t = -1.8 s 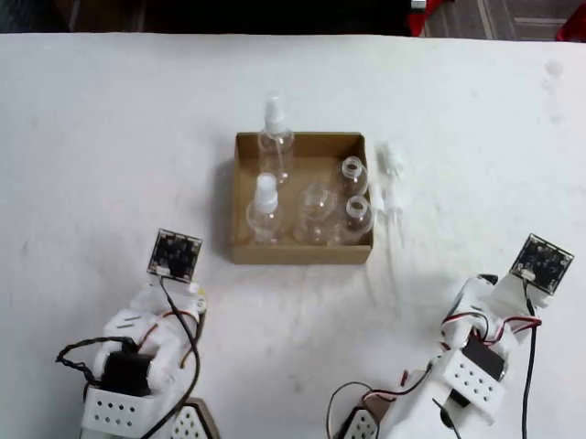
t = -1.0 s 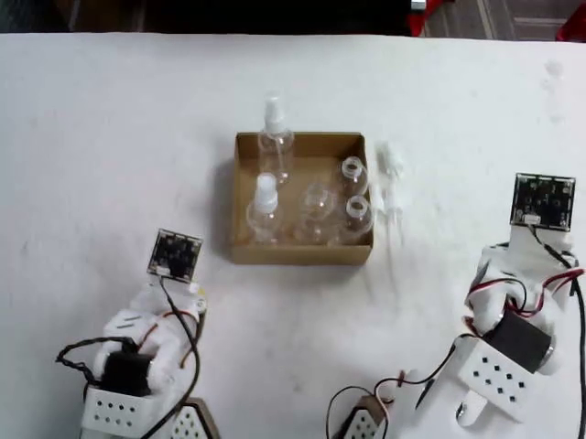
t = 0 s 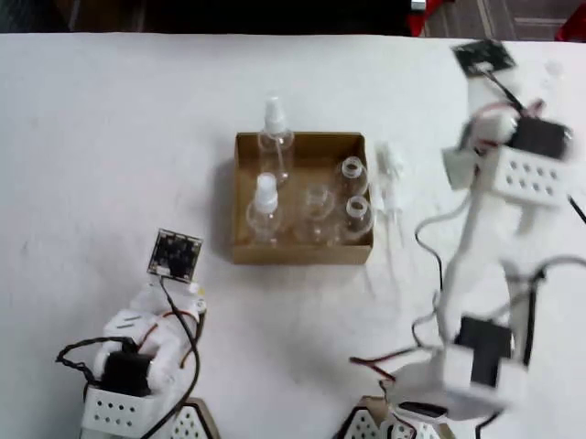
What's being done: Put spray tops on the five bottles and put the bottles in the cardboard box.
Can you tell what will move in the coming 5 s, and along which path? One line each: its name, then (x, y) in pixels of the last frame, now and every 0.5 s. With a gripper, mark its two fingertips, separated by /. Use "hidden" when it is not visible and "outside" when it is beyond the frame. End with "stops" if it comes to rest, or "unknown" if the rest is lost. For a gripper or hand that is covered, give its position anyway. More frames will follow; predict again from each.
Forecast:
right gripper: (454, 174)/(467, 176) (415, 169)/(434, 170) (383, 165)/(407, 166) (389, 168)/(409, 169) (420, 177)/(438, 181) (437, 183)/(452, 187) (431, 175)/(447, 179) (435, 172)/(450, 175) (456, 144)/(471, 148) (449, 120)/(466, 122) (430, 108)/(448, 107)

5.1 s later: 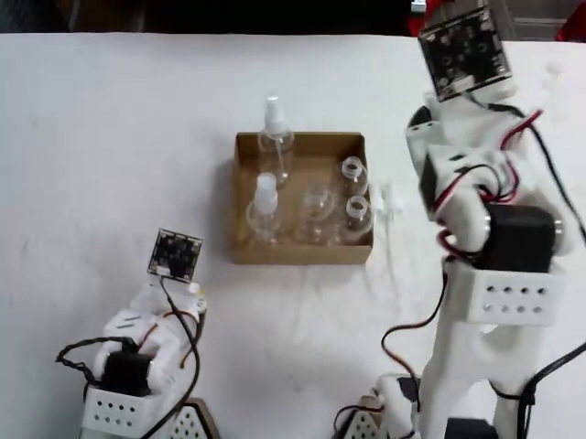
white spray top with tube: hidden (360, 97) (331, 97) (355, 100) (349, 100) (356, 97) stops
right gripper: (426, 106)/(444, 104) (342, 69)/(364, 59) (309, 69)/(331, 58) (337, 74)/(361, 64) (331, 76)/(353, 67) (339, 72)/(362, 63) (344, 75)/(366, 67) (344, 77)/(365, 68) stops

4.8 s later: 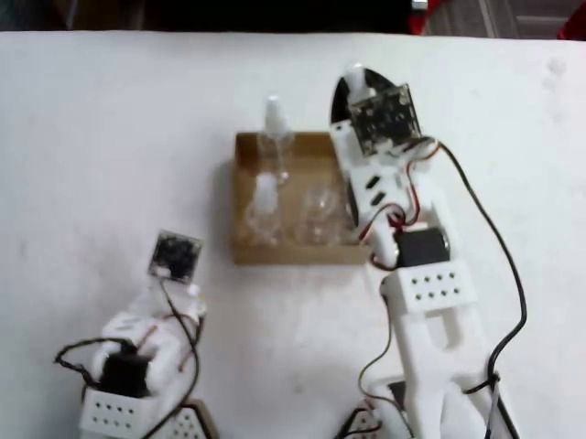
white spray top with tube: (357, 98) (356, 102) (353, 119) (355, 137) (357, 139) (355, 156) (353, 159) (353, 157) (352, 156) (354, 153) (355, 152)
right gripper: (342, 77)/(364, 69) (342, 84)/(363, 75) (341, 101)/(363, 96) (343, 118)/(365, 113) (347, 117)/(368, 113) (345, 138)/(367, 135) (341, 142)/(372, 134) (342, 124)/(375, 116) (342, 130)/(372, 128) (342, 128)/(364, 128) (344, 123)/(362, 125)

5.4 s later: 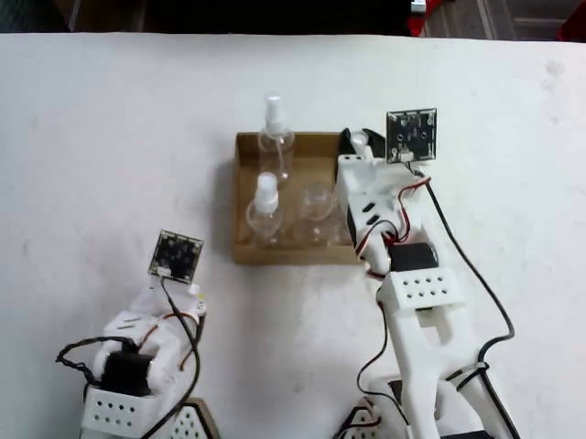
white spray top with tube: (357, 156) (357, 159) (356, 162) (356, 163) (357, 165) (353, 167) stops
right gripper: (347, 129)/(364, 129) (346, 132)/(363, 131) (345, 136)/(362, 133) (344, 136)/(362, 134) (344, 148)/(371, 142) (350, 134)/(381, 131) (402, 130)/(441, 130) (430, 181)/(460, 183) (397, 185)/(427, 187) (392, 187)/(418, 188) (384, 192)/(410, 193)

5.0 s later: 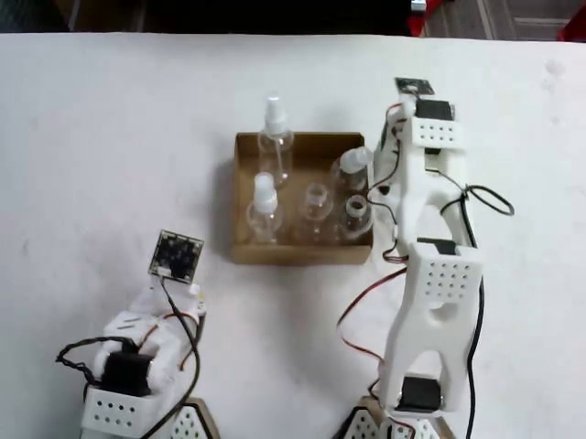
white spray top with tube: (388, 219) (391, 219) (396, 218) (400, 216) (399, 217) hidden (426, 155) (360, 142) (305, 130) (340, 105) (340, 122)
right gripper: (384, 192)/(410, 193) (383, 198)/(400, 198) (388, 195)/(405, 195) (393, 192)/(410, 192) (397, 186)/(414, 187) (413, 165)/(430, 167) (424, 138)/(444, 136) (354, 105)/(378, 97) (291, 92)/(316, 82) (332, 69)/(357, 62) (332, 89)/(355, 82)

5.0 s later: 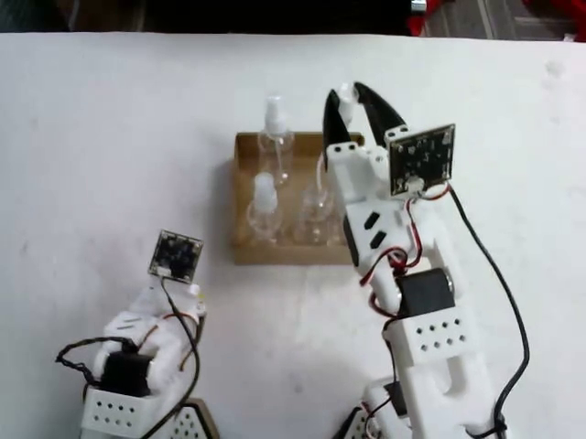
white spray top with tube: (340, 122) (323, 166) (322, 182) (308, 199) (312, 201) (311, 202) (307, 204) (310, 207) (314, 208) stops
right gripper: (332, 89)/(355, 82) (313, 138)/(334, 131) (312, 157)/(333, 151) (293, 174)/(312, 166) (294, 185)/(324, 170) (296, 187)/(321, 175) (293, 188)/(313, 179) (329, 177)/(360, 167) (365, 173)/(403, 164) (384, 177)/(419, 173) (402, 182)/(435, 182)

